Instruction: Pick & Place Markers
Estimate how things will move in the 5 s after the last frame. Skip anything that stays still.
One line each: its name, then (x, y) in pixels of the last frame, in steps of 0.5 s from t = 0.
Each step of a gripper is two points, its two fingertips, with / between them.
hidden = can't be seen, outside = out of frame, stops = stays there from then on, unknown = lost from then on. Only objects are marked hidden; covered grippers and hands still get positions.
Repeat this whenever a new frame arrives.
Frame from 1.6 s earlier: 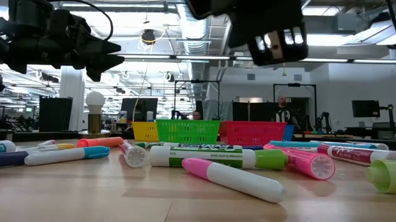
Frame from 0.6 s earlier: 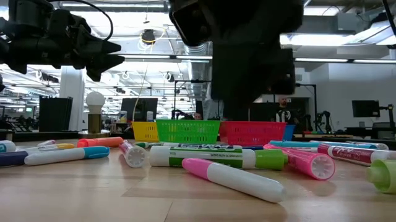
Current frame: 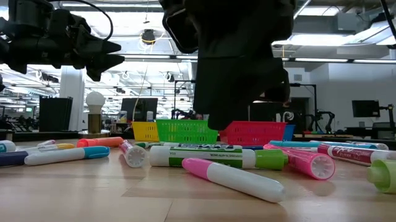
white marker with pink cap: (234, 179) (259, 177) (284, 175) (304, 174) (304, 174) (306, 174) (315, 174) (319, 173) (298, 162) (275, 76) (253, 48)
pink highlighter: (300, 161) (301, 161) (301, 160) (302, 160) (302, 160) (304, 160) (311, 160) (314, 160) stops
marker with lime cap: (383, 176) (384, 176) (385, 176) (385, 176) (385, 176) (385, 176) (385, 176) (387, 176) (392, 174) stops
robot's right gripper: (210, 112)/(220, 125) (202, 187)/(216, 193) (186, 181)/(198, 185) (270, 118)/(277, 125) (283, 136)/(294, 144) (278, 148)/(290, 153) (297, 171)/(309, 172) (289, 172)/(298, 172) (275, 166)/(279, 167) (262, 49)/(265, 54) (240, 52)/(241, 53)

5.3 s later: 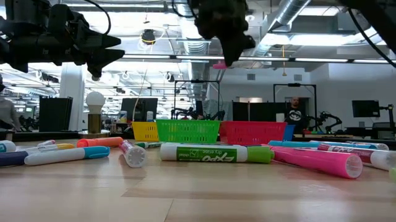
white marker with pink cap: (234, 64) (247, 82) (262, 89) (269, 103) (268, 120) hidden hidden hidden hidden hidden hidden
robot's left gripper: (126, 53)/(121, 43) (126, 52)/(121, 42) (126, 51)/(121, 40) (126, 49)/(121, 38) (126, 48)/(121, 37) (126, 47)/(121, 36) (126, 46)/(121, 35) (126, 42)/(120, 31) (123, 33)/(116, 19) (127, 23)/(117, 5) (139, 32)/(134, 11)
robot's right gripper: (231, 66)/(233, 67) (245, 85)/(245, 85) (263, 91)/(263, 91) (269, 104)/(269, 104) (268, 126)/(268, 126) (263, 136)/(263, 135) (260, 134)/(260, 134) (253, 103)/(254, 103) (247, 48)/(248, 50) (262, 19)/(263, 23) (287, 17)/(287, 22)

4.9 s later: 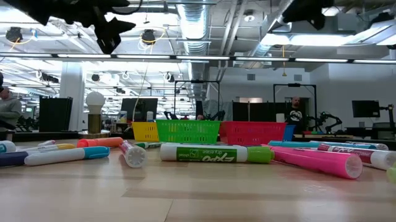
white marker with pink cap: (46, 145) (46, 145) (46, 145) (46, 145) (46, 145) (47, 145) (45, 145) (52, 137) (100, 92) (151, 39) (159, 31)
robot's left gripper: (136, 28)/(130, 7) (126, 58)/(128, 37) (50, 92)/(66, 80) (29, 119)/(53, 114) (34, 135)/(59, 132) (37, 148)/(61, 147) (46, 149)/(61, 149) (58, 146)/(65, 145) (113, 98)/(118, 94) (163, 37)/(164, 31) (170, 32)/(172, 26)
robot's right gripper: (283, 18)/(283, 22) (311, 22)/(310, 28) (322, 33)/(320, 39) (322, 39)/(320, 45) (322, 40)/(320, 45) (322, 40)/(320, 45) (322, 40)/(320, 45) (322, 40)/(320, 46) (318, 29)/(315, 35) (273, 20)/(269, 34) (222, 14)/(220, 38)

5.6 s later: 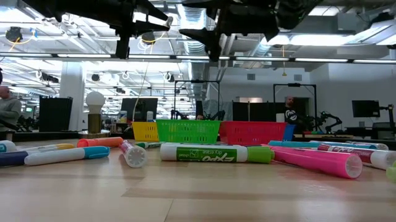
white marker with pink cap: (169, 22) (169, 22) (170, 23) (170, 23) (168, 20) (166, 21) (164, 21) (159, 22) stops
robot's right gripper: (182, 5)/(179, 30) (169, 5)/(167, 30) (167, 10)/(167, 29) (167, 16)/(167, 27) (166, 14)/(166, 24) (165, 16)/(165, 22) (165, 13)/(165, 23) (157, 11)/(156, 29) (154, 14)/(154, 28) (153, 21)/(154, 30) (154, 23)/(154, 27)

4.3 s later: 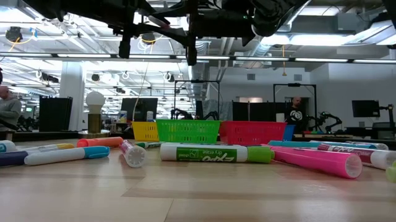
white marker with pink cap: (158, 22) (158, 22) (158, 23) (156, 24) (156, 25) (157, 21) (193, 40) (230, 59) (262, 82) (265, 108) (265, 122)
robot's left gripper: (170, 30)/(171, 24) (170, 29)/(171, 22) (170, 27)/(172, 19) (170, 30)/(173, 13) (170, 31)/(173, 12) (170, 31)/(173, 12) (155, 2)/outside (155, 4)/outside (157, 8)/outside (160, 13)/outside (160, 13)/outside
robot's right gripper: (154, 19)/(154, 30) (154, 23)/(154, 28) (153, 23)/(153, 26) (152, 23)/(153, 26) (152, 23)/(152, 26) (152, 21)/(152, 24) (165, 32)/(166, 35) (233, 70)/(234, 71) (263, 94)/(264, 94) (269, 122)/(270, 121) (268, 126)/(268, 126)

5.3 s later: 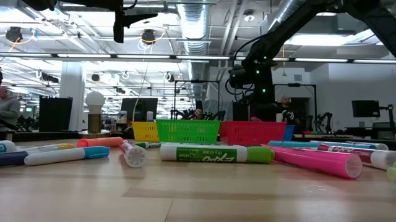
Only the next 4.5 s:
thin dark green marker: (156, 146) (156, 146) (158, 146) (160, 146) (164, 147) hidden hidden hidden hidden hidden
robot's left gripper: (160, 13)/outside (160, 13)/outside (160, 13)/outside (161, 11)/outside (160, 18)/outside (113, 68)/(118, 46) (65, 80)/(79, 62) (60, 97)/(76, 83) (40, 121)/(61, 109) (42, 145)/(65, 135)
robot's right gripper: (270, 130)/(270, 130) (272, 130)/(272, 130) (272, 131)/(272, 130) (260, 93)/(260, 94) (261, 12)/(260, 17) outside outside/(265, 0) (287, 2)/(285, 7) (303, 3)/(301, 9) (302, 0)/(299, 6)

